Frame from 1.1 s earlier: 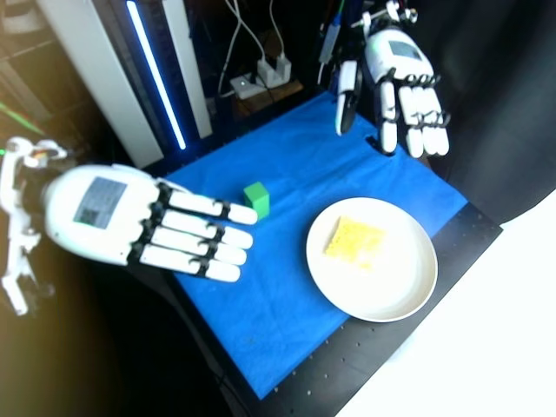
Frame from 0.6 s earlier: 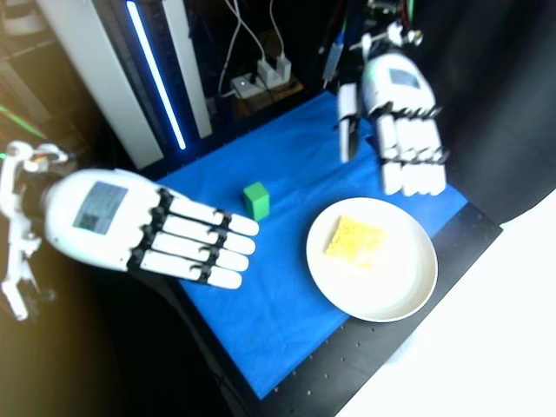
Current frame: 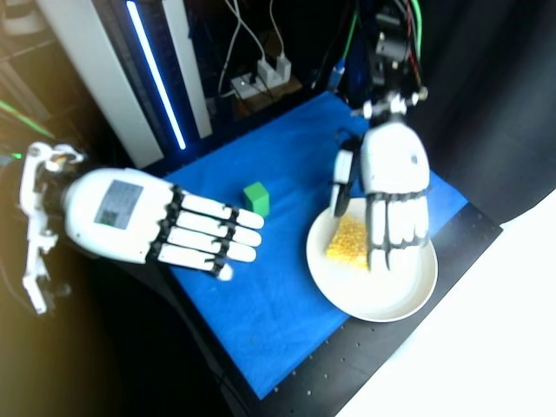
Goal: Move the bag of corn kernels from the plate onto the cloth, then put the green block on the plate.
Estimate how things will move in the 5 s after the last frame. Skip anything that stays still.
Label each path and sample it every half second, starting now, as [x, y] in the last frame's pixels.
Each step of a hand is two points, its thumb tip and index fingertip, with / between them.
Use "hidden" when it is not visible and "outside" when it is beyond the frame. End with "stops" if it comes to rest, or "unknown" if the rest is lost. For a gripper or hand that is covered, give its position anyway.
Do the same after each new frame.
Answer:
bag of yellow corn kernels: [355, 242] [352, 239] [360, 231] [365, 212] [353, 187] [334, 157] [295, 148] [255, 162] hidden hidden hidden
left white robot hand: [205, 210]/[261, 222] [206, 209]/[262, 221] [207, 208]/[262, 220] [207, 208]/[263, 219] [207, 206]/[264, 218] [208, 204]/[265, 216] [214, 199]/[269, 208] [227, 193]/[279, 195] [239, 192]/[287, 188] [251, 192]/[295, 182] [281, 205]/[325, 198]
right white robot hand: [336, 215]/[378, 272] [334, 226]/[353, 276] [347, 223]/[358, 266] [353, 206]/[362, 237] [340, 180]/[348, 211] [319, 149]/[328, 180] [299, 120]/[329, 152] [292, 105]/[354, 136] [304, 106]/[366, 131] [316, 107]/[377, 127] [319, 110]/[379, 129]

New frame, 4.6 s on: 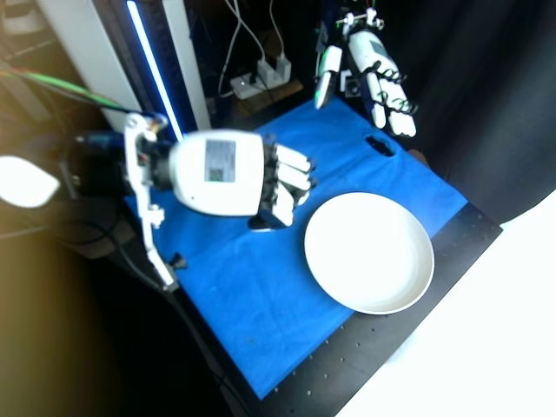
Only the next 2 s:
left white robot hand: [254, 192]/[296, 181] [288, 209]/[333, 202] [322, 225]/[369, 224] [347, 229]/[399, 229] [333, 178]/[402, 169]

